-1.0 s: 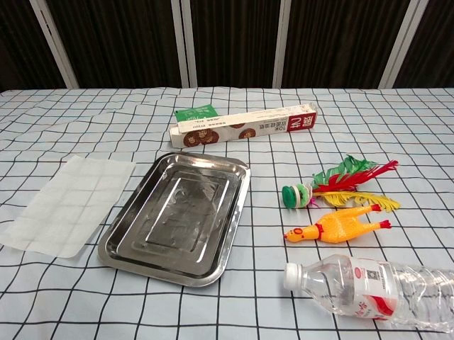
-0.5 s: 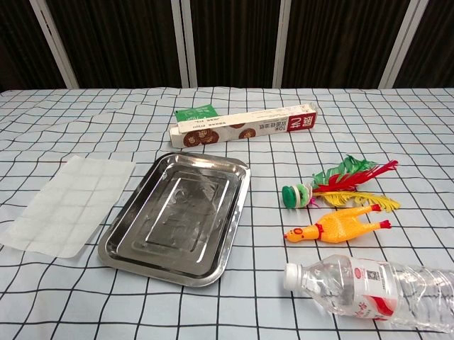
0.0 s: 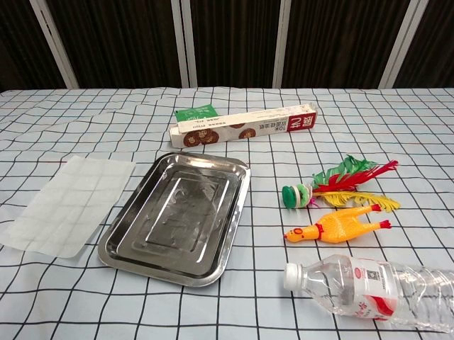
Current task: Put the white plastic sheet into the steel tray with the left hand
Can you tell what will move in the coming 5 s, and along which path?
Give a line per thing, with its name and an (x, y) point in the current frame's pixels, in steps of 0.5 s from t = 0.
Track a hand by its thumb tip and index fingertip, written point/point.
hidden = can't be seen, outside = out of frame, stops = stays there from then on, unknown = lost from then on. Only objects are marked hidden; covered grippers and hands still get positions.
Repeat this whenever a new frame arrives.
white plastic sheet: (70, 204) (70, 204) (74, 201) (79, 200) (95, 175) (145, 141) (182, 182) (193, 207) (186, 212) (182, 215) (182, 215)
left robot hand: outside (0, 237)/(22, 208) (15, 239)/(32, 216) (25, 228)/(30, 221) (43, 160)/(44, 157) (110, 97)/(113, 92) (143, 169)/(147, 164) (146, 217)/(151, 213) (127, 229)/(155, 199) (96, 236)/(155, 160) (78, 232)/(134, 149)

